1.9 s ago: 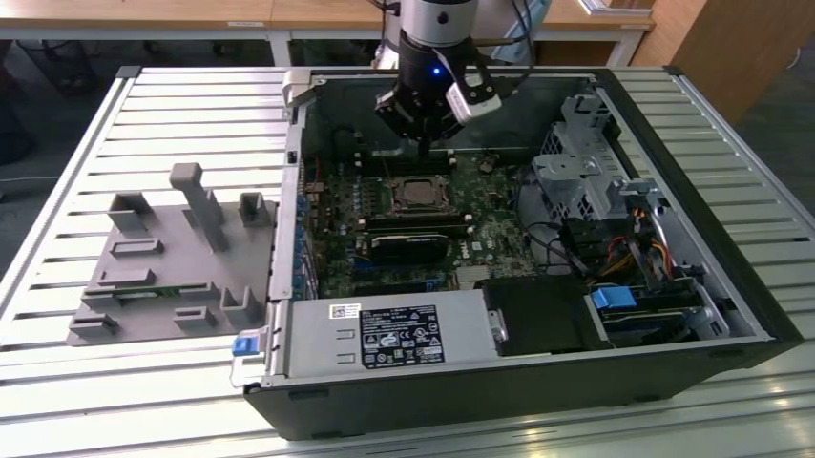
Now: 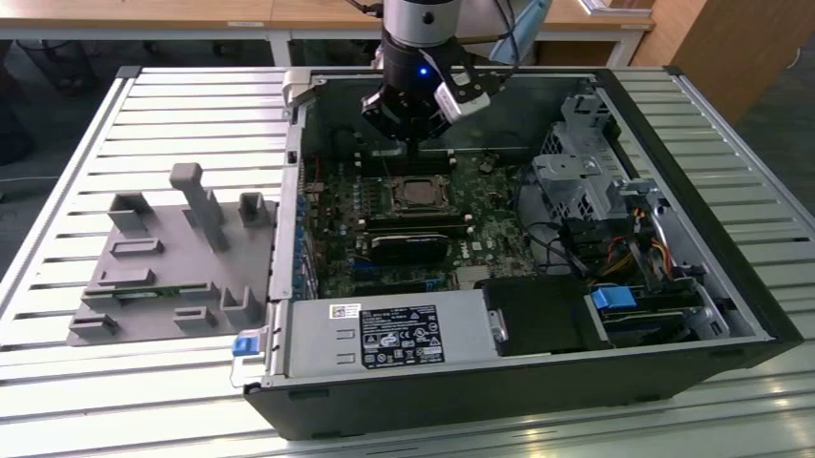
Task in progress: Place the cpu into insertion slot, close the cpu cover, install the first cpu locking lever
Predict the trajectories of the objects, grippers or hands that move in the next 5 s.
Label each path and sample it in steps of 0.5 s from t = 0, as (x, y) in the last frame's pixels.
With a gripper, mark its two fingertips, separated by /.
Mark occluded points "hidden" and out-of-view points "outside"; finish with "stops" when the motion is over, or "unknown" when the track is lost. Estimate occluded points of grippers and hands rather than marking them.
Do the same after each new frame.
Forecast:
gripper: (409, 168)/(409, 168) (406, 168)/(405, 168) (397, 168)/(396, 168) (389, 169)/(388, 169) (382, 169)/(382, 169) (376, 169)/(376, 169) (372, 167)/(372, 167) (369, 163)/(369, 163) (368, 161)/(368, 161) (373, 160)/(373, 160) (384, 159)/(383, 159)

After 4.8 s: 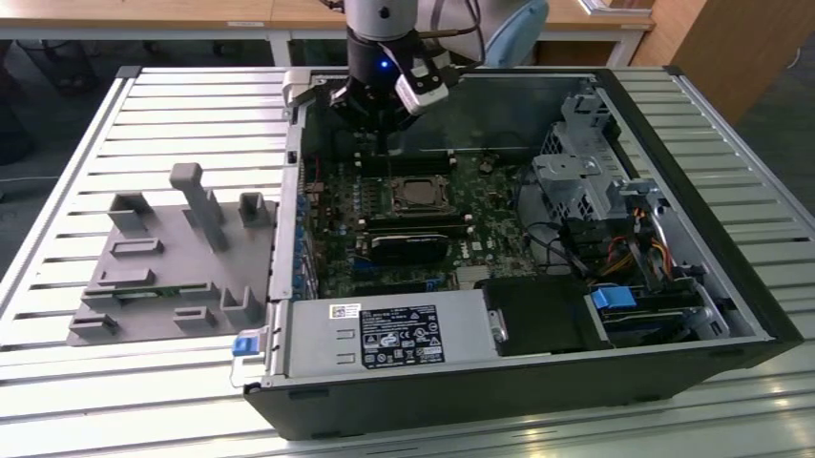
thin metal CPU locking lever: (388, 163) (396, 162) (408, 166) stops
gripper: (379, 160)/(379, 160) (390, 159)/(389, 159) (400, 159)/(400, 159) (401, 159)/(400, 159) (401, 158)/(400, 158) (402, 161)/(401, 161) (406, 164)/(405, 164) (409, 165)/(408, 165) (412, 167)/(411, 167) stops

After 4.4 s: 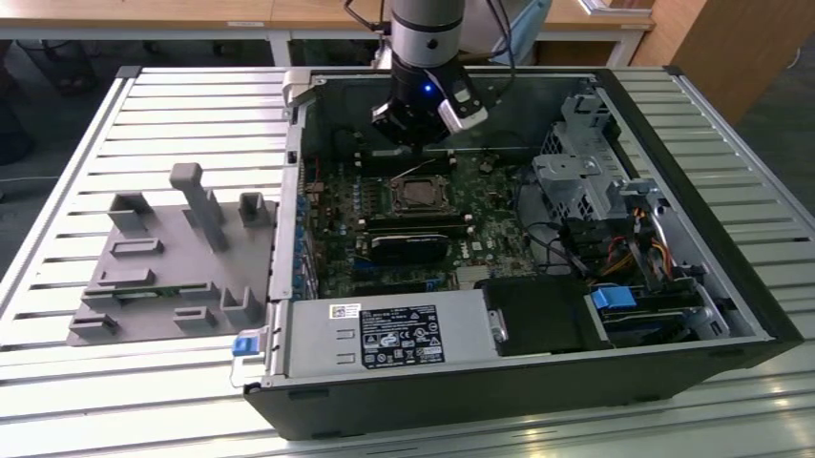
gripper: (413, 168)/(413, 168) (415, 169)/(415, 169) (417, 169)/(416, 169) (418, 169)/(418, 169) (420, 170)/(420, 170) (422, 171)/(422, 171) (424, 172)/(424, 172) (425, 174)/(425, 174) stops

